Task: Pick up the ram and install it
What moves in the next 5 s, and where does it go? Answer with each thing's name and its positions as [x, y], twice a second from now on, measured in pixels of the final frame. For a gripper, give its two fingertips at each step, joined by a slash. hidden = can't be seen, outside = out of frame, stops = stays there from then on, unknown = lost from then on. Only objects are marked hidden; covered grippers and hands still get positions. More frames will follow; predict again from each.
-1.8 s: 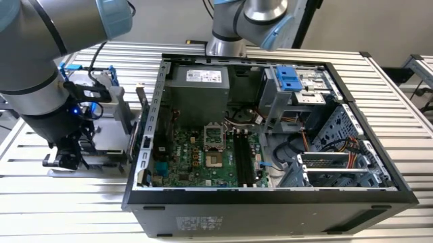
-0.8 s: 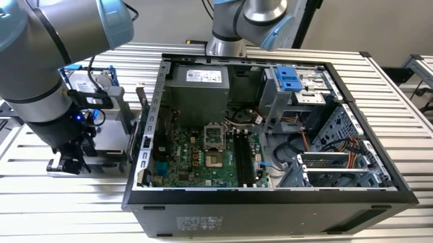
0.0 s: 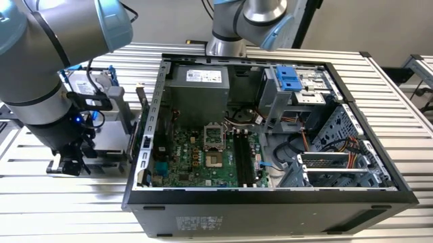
RAM stick: [87, 165] [87, 165] [87, 165] [87, 165] [87, 165] [87, 165] [87, 165] [85, 164] [83, 161] [80, 157] [76, 152]
gripper: [92, 146]/[78, 182] [92, 147]/[78, 183] [92, 149]/[79, 182] [88, 167]/[88, 167] [88, 167]/[88, 167] [88, 167]/[88, 167] [88, 167]/[88, 167] [88, 167]/[88, 167] [85, 163]/[85, 163] [82, 158]/[82, 158] [78, 152]/[78, 152]

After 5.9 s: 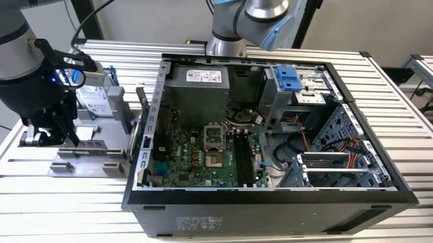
RAM stick: [70, 144] [68, 140] [65, 136] [62, 130] [59, 127] [55, 122] [51, 115] [57, 114] [62, 113] [68, 111] [74, 110]
gripper: [72, 144]/[72, 144] [70, 140]/[70, 140] [67, 136]/[67, 136] [64, 132]/[64, 132] [61, 128]/[61, 128] [58, 122]/[58, 122] [53, 115]/[53, 115] [50, 110]/[50, 110] [51, 110]/[51, 110] [63, 110]/[63, 110] [78, 110]/[78, 110]

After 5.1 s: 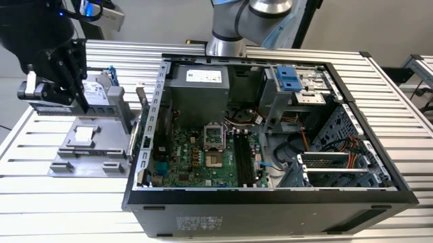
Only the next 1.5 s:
RAM stick: [75, 109] [87, 110] [99, 110] [111, 110]
gripper: [80, 110]/[80, 110] [87, 109]/[87, 109] [101, 110]/[101, 110] [116, 110]/[116, 110]

